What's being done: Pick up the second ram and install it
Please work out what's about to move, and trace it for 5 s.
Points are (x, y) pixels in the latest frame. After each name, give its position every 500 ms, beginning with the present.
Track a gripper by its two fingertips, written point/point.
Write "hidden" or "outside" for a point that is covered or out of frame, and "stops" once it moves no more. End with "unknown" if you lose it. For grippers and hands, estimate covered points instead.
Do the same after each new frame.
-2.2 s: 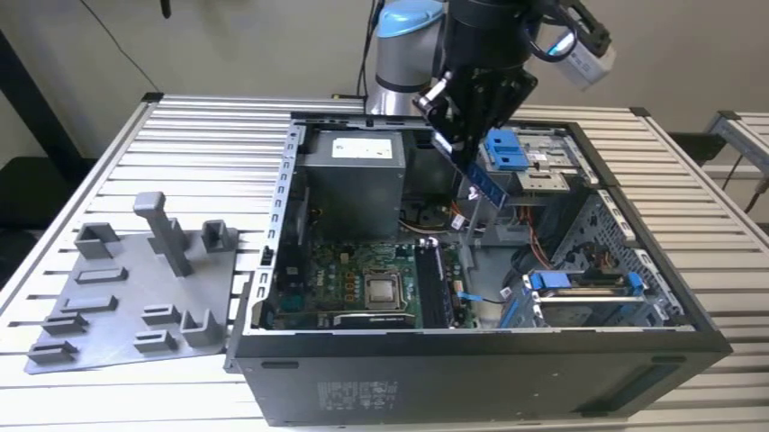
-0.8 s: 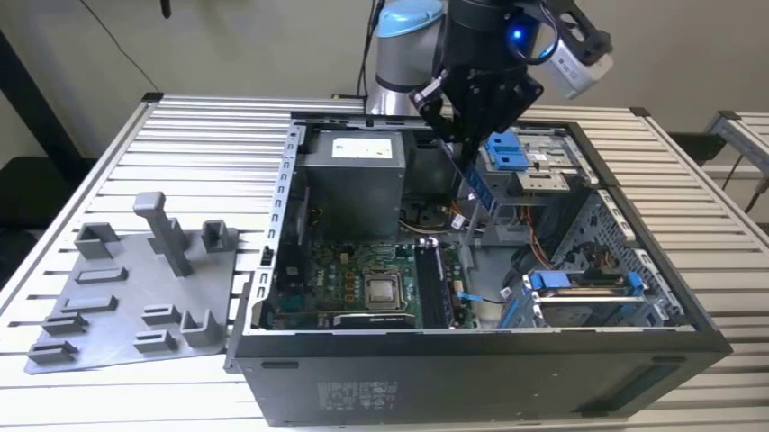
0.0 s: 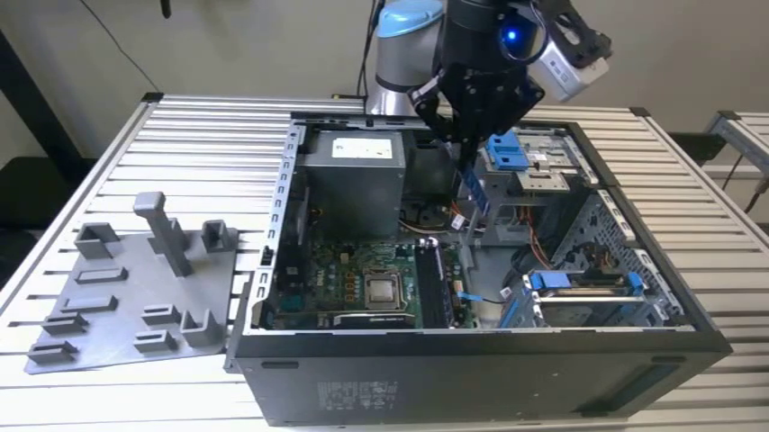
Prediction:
blue RAM stick: (469, 179) (468, 179) (467, 180) (465, 181) (465, 182) (464, 184) (464, 185) (464, 187) (464, 191) (464, 195) (464, 199)
gripper: (465, 163)/(461, 163) (464, 163)/(460, 164) (463, 164)/(459, 164) (462, 164)/(458, 164) (462, 164)/(458, 164) (462, 165)/(458, 165) (462, 168)/(458, 168) (462, 173)/(458, 173) (461, 177)/(457, 177) stops

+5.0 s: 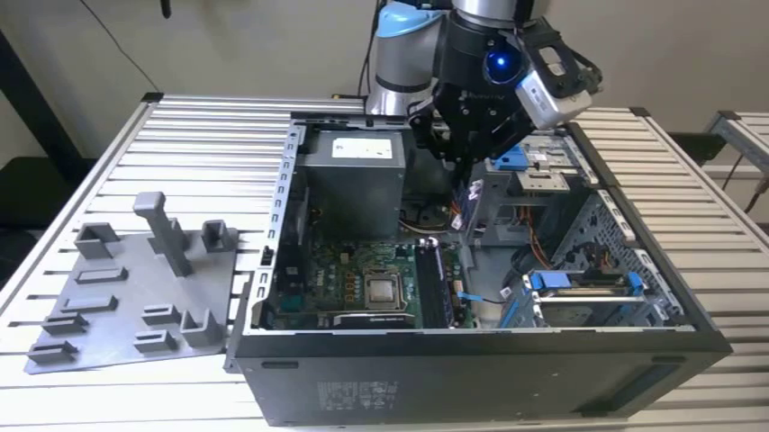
blue RAM stick: (464, 199) (462, 203) (461, 206) (460, 211) (459, 216) (457, 222) (455, 229) (453, 235) (450, 241) (448, 247) (446, 253)
gripper: (460, 182)/(456, 182) (459, 186)/(455, 186) (458, 188)/(455, 188) (458, 190)/(454, 190) (456, 195)/(452, 195) (454, 201)/(451, 201) (454, 205)/(450, 205) (452, 211)/(448, 211) (449, 216)/(446, 216) (448, 220)/(444, 220) (446, 225)/(442, 225)

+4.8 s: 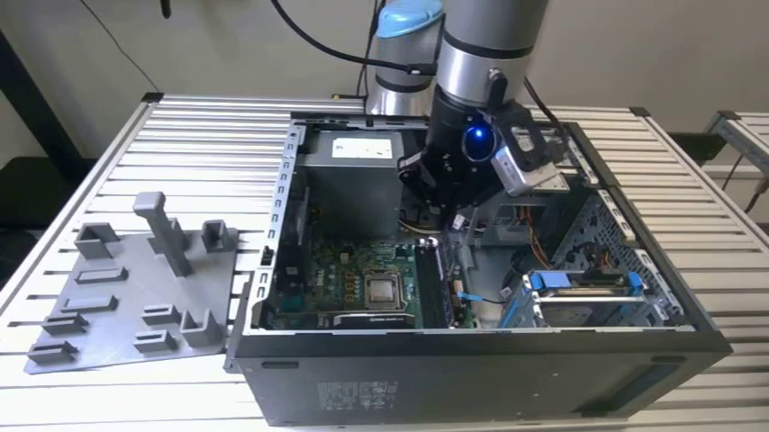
blue RAM stick: (447, 251) (444, 256) (442, 261) (440, 265) (438, 270) (437, 274) (435, 278) (434, 283) stops
gripper: (446, 223)/(443, 223) (444, 229)/(440, 229) (441, 233)/(437, 233) (438, 236)/(434, 236) (437, 241)/(433, 241) (436, 248)/(433, 248) (435, 253)/(432, 253) (434, 260)/(431, 260) (434, 265)/(430, 264) stops

